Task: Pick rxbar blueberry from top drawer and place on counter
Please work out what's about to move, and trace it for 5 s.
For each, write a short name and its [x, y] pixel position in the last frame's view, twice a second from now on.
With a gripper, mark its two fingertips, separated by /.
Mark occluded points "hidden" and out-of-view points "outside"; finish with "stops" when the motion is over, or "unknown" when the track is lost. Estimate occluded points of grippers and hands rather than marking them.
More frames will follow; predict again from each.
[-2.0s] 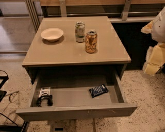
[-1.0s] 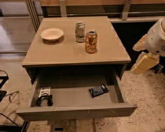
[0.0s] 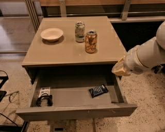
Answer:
robot gripper with yellow fingers: [112, 72]/[113, 69] [105, 79]/[106, 76] [103, 81]/[104, 78] [102, 83]/[103, 81] [102, 85]/[102, 82] [100, 87]/[101, 84] [100, 89]/[100, 86] [100, 98]/[102, 79] [100, 102]/[103, 76] [97, 101]/[100, 77] [95, 100]/[99, 77]

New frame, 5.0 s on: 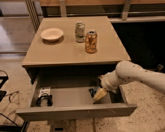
dark blue rxbar blueberry bar: [98, 91] [98, 91] [99, 91] [99, 91] [99, 90] [98, 90] [97, 87] [97, 76] [97, 70] [97, 63] [100, 57]
robot gripper with yellow fingers: [95, 100]/[99, 77] [96, 100]/[100, 79] [97, 98]/[100, 81] [97, 96]/[99, 84] [97, 94]/[98, 85] [97, 93]/[98, 84] [96, 90]/[97, 81] [95, 79]/[96, 69] [95, 74]/[95, 63] [95, 67]/[96, 57] [98, 60]/[100, 51]

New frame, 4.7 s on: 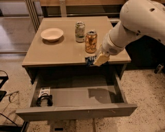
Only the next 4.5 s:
dark blue rxbar blueberry bar: [97, 61] [102, 55] [105, 51] [108, 50] [108, 50] [108, 51] [108, 51] [108, 50] stops
robot gripper with yellow fingers: [95, 65]/[96, 54] [100, 58]/[101, 49] [103, 54]/[105, 45] [106, 52]/[107, 44] [106, 53]/[108, 45] [106, 53]/[108, 45] [106, 53]/[108, 46] [106, 52]/[108, 45] [106, 54]/[110, 42] [106, 57]/[111, 39]

